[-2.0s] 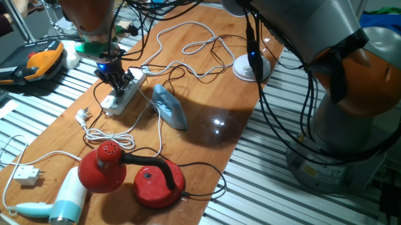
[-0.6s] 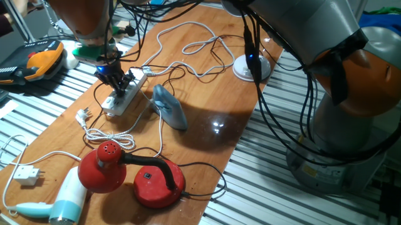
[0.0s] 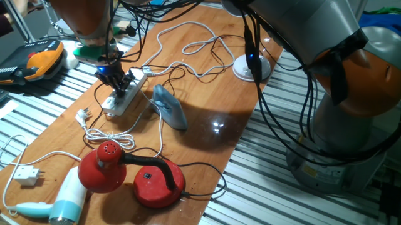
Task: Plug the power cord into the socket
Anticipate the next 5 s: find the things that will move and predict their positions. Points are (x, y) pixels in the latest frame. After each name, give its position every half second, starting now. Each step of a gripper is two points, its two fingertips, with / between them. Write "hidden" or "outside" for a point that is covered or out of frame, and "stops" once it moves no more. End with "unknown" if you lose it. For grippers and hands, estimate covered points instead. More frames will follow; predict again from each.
gripper: (118, 92)/(121, 92) (117, 91)/(123, 93) (112, 87)/(127, 91) (111, 84)/(124, 87) (109, 78)/(122, 80) (113, 74)/(117, 74) (112, 71)/(112, 71) (111, 69)/(111, 69) (113, 67)/(113, 67) (117, 64)/(117, 64) (119, 63)/(119, 63)

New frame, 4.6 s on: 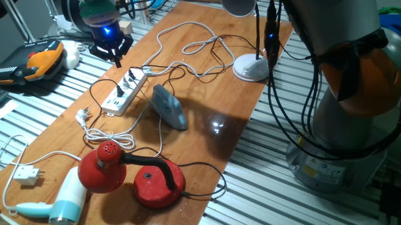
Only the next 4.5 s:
gripper: (118, 64)/(118, 64) (119, 63)/(119, 63) (119, 64)/(119, 64) (119, 65)/(119, 65) (119, 65)/(119, 65) (119, 65)/(119, 65) (119, 65)/(119, 65) (120, 65)/(120, 65) (128, 61)/(128, 61) (134, 61)/(134, 61)

